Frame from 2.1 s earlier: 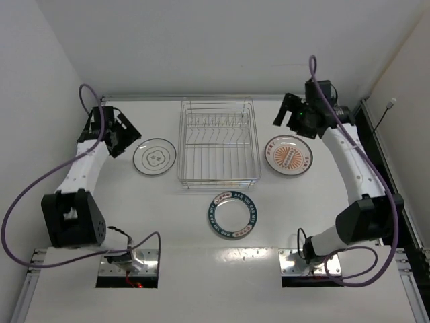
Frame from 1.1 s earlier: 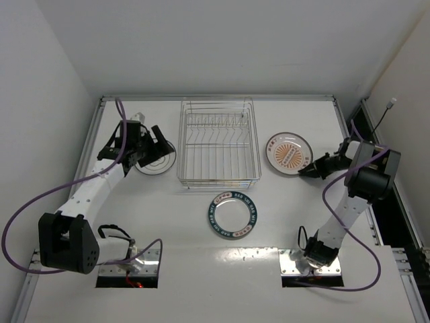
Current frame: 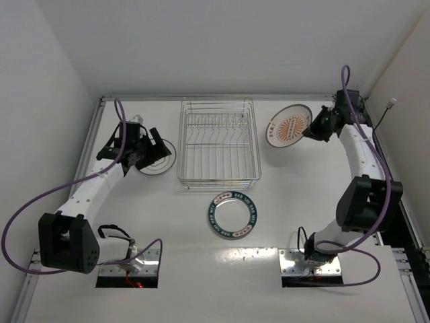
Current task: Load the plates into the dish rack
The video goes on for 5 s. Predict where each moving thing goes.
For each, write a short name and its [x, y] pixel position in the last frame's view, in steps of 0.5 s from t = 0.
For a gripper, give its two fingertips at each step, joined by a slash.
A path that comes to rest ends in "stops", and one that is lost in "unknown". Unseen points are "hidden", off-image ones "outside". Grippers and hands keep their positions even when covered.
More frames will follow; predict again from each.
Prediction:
orange sunburst plate: [289, 126] [269, 109] [254, 120] [257, 116] [251, 120] [245, 124] [245, 128] [245, 124] [244, 120] stops
robot's left gripper: [155, 160]/[170, 153] [155, 161]/[169, 154] [150, 162]/[165, 154] [149, 162]/[164, 155] [149, 163]/[164, 155] [149, 163]/[163, 156] [140, 165]/[154, 154] [142, 171]/[152, 159] [143, 171]/[150, 162] [143, 160]/[143, 160] [134, 128]/[134, 128]
robot's right gripper: [303, 133]/[303, 133] [284, 116]/[284, 116] [271, 118]/[271, 118] [274, 110]/[274, 110] [263, 114]/[263, 114] [248, 116]/[248, 116] [248, 120]/[256, 119] [273, 119]/[285, 119] [276, 137]/[288, 137] [269, 138]/[282, 138] [238, 138]/[252, 136]

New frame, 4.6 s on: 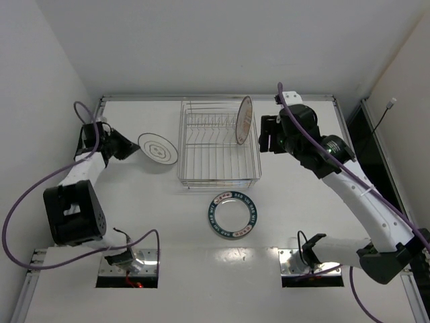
white plate with thin dark rim: [158, 149] [154, 154] [151, 157] [151, 157] [150, 148] [159, 122] [208, 121] [236, 100] [242, 100] [238, 118] [238, 121]
robot's left gripper: [139, 146]/[139, 146] [134, 129]/[134, 129] [134, 178]/[142, 166] [137, 178]/[141, 171] [138, 168]/[139, 167] [132, 129]/[132, 129] [190, 127]/[190, 127] [188, 125]/[197, 116] [160, 143]/[172, 133] [155, 149]/[168, 139] [169, 179]/[182, 171]
robot's right gripper: [260, 140]/[275, 139] [235, 138]/[248, 136] [234, 142]/[246, 139] [239, 140]/[251, 138] [242, 139]/[254, 138] [236, 140]/[245, 138] [226, 134]/[233, 135] [246, 119]/[246, 119] [246, 107]/[247, 107] [243, 121]/[244, 121] [234, 127]/[244, 126]

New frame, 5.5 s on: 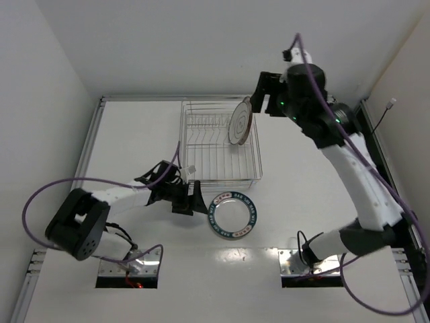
green-rimmed plate with lettering: [232, 215] [241, 218] [246, 220] [247, 220] [247, 220] [247, 220] [247, 220] [250, 222] [255, 207] [258, 189] [254, 175]
robot's left gripper: [195, 213]/[208, 212] [217, 208]/[227, 210] [225, 211]/[227, 211] [215, 220]/[225, 219] [216, 219]/[227, 214] [208, 237]/[218, 226] [231, 231]/[235, 224] [233, 234]/[233, 234] [244, 202]/[244, 202] [238, 203]/[238, 203] [231, 193]/[231, 193]
robot's right gripper: [252, 100]/[273, 101] [274, 105]/[298, 106] [280, 108]/[305, 110] [302, 131]/[326, 132] [306, 140]/[329, 142] [310, 145]/[333, 147] [306, 144]/[331, 145] [308, 143]/[333, 144] [312, 173]/[334, 174] [272, 181]/[289, 180] [264, 182]/[276, 180]

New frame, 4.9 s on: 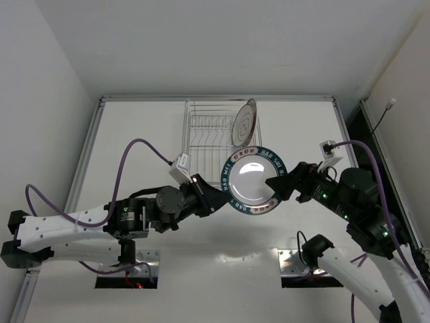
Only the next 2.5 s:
green-rimmed plate with lettering: [254, 180] [252, 144] [244, 127] [235, 117] [232, 122] [231, 125]
robot's left gripper: [232, 195]/[232, 195] [212, 188]/[225, 184] [183, 183]/[203, 176] [173, 177]/[195, 169] [173, 178]/[194, 169] [172, 170]/[194, 163]
robot's right gripper: [267, 180]/[282, 179] [267, 153]/[267, 153] [255, 119]/[255, 119] [242, 109]/[242, 109] [238, 118]/[241, 118] [244, 116]/[270, 115]

